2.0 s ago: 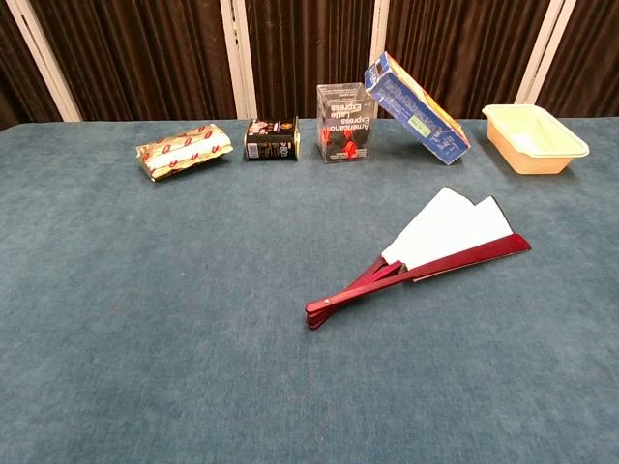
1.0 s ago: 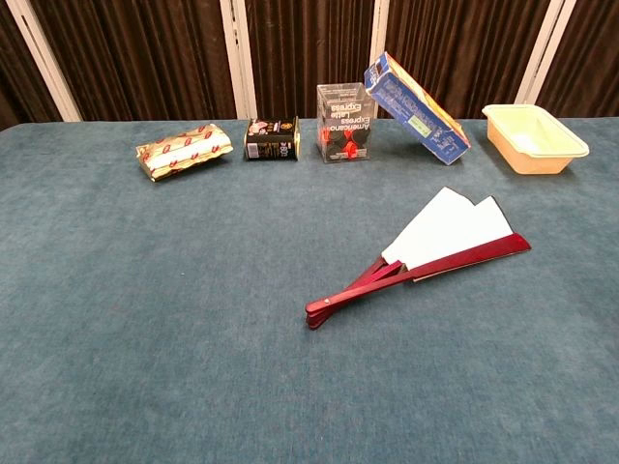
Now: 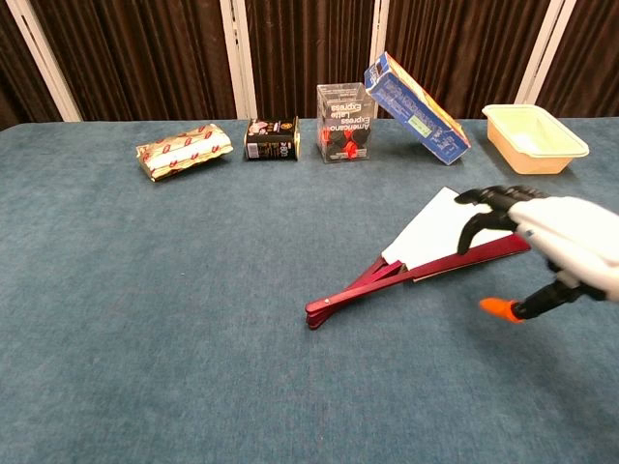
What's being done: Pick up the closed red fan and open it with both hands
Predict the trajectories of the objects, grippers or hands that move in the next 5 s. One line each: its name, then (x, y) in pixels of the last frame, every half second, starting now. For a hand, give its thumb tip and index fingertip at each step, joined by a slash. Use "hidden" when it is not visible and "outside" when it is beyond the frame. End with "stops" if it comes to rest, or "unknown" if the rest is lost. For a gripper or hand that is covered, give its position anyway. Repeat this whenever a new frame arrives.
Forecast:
red folding fan: (435, 246) (435, 246) (435, 246) (435, 247) (432, 244) (408, 211) (371, 136) (367, 101) (341, 93) (339, 91) (309, 102)
left robot hand: outside outside outside outside outside outside outside outside (21, 131)/(54, 38) (152, 136)/(178, 83) (221, 140)/(245, 93)
right robot hand: (482, 304)/(461, 252) (421, 310)/(406, 269) (402, 303)/(397, 271) (392, 296)/(391, 277) (385, 282)/(388, 266) (370, 209)/(375, 199) (366, 91)/(375, 77) (348, 32)/(356, 21) (327, 17)/(337, 7) (313, 9)/(323, 0) (283, 0)/(294, 0)

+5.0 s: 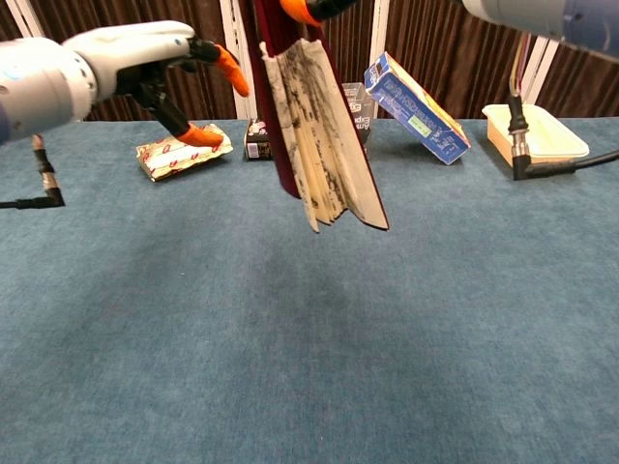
red folding fan: (309, 102) (290, 99) (281, 101) (293, 93) (331, 84) (350, 82) (365, 103) (387, 144) (430, 209) (477, 256) (509, 282)
left robot hand: (221, 140)/(245, 93) (250, 157)/(258, 110) (247, 160)/(247, 113) (213, 135)/(201, 93) (157, 93)/(142, 56) (146, 87)/(127, 56) (155, 100)/(136, 70) (150, 132)/(134, 108) (116, 166)/(125, 133) (53, 197)/(94, 110) (0, 208)/(12, 120)
right robot hand: (283, 0)/(294, 0) (273, 0)/(284, 0) (287, 0)/(299, 0) (340, 4)/(352, 0) (422, 13)/(433, 2) (467, 32)/(475, 16) (496, 57)/(503, 39) (521, 115)/(524, 97) (552, 171)/(544, 139) (573, 218)/(555, 169) outside

